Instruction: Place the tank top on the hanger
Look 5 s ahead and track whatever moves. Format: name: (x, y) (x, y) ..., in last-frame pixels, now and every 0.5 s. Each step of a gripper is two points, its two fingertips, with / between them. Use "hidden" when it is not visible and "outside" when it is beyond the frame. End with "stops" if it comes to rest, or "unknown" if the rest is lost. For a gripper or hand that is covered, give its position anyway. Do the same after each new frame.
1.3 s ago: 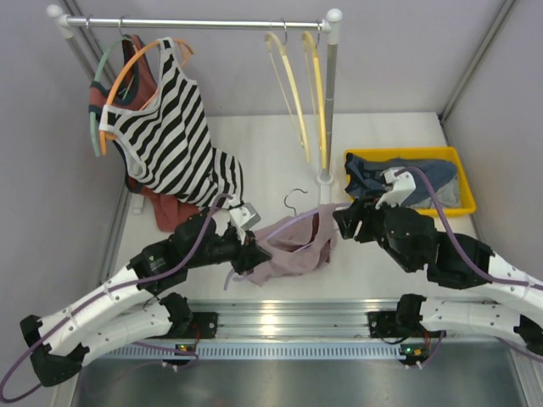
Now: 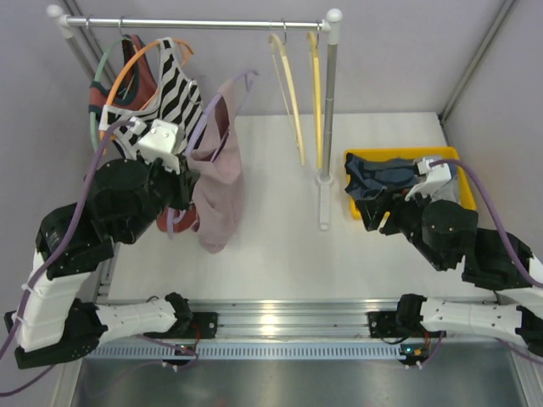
pink tank top: (218, 170) (234, 176) (238, 182) (221, 157) (208, 134) (207, 131) (207, 132) (206, 133) stops
purple hanger: (208, 141) (216, 145) (210, 146) (189, 113) (177, 82) (177, 77) (177, 81) (175, 84) stops
robot's left gripper: (192, 170)/(197, 172) (204, 169)/(209, 171) (199, 171)/(204, 172) (183, 137)/(188, 137) (168, 105)/(172, 105) (174, 95)/(178, 95) (172, 101)/(177, 101) (153, 92)/(171, 93) (153, 93)/(176, 93) (223, 158)/(243, 161) (261, 227)/(278, 233)
robot's right gripper: (357, 199)/(378, 196) (347, 200)/(367, 196) (342, 201)/(362, 196) (342, 201)/(363, 196) (341, 204)/(361, 197) (337, 205)/(357, 198) (334, 205)/(355, 198) (333, 205)/(354, 197) (330, 210)/(351, 202) (331, 214)/(354, 206) (328, 233)/(360, 224)

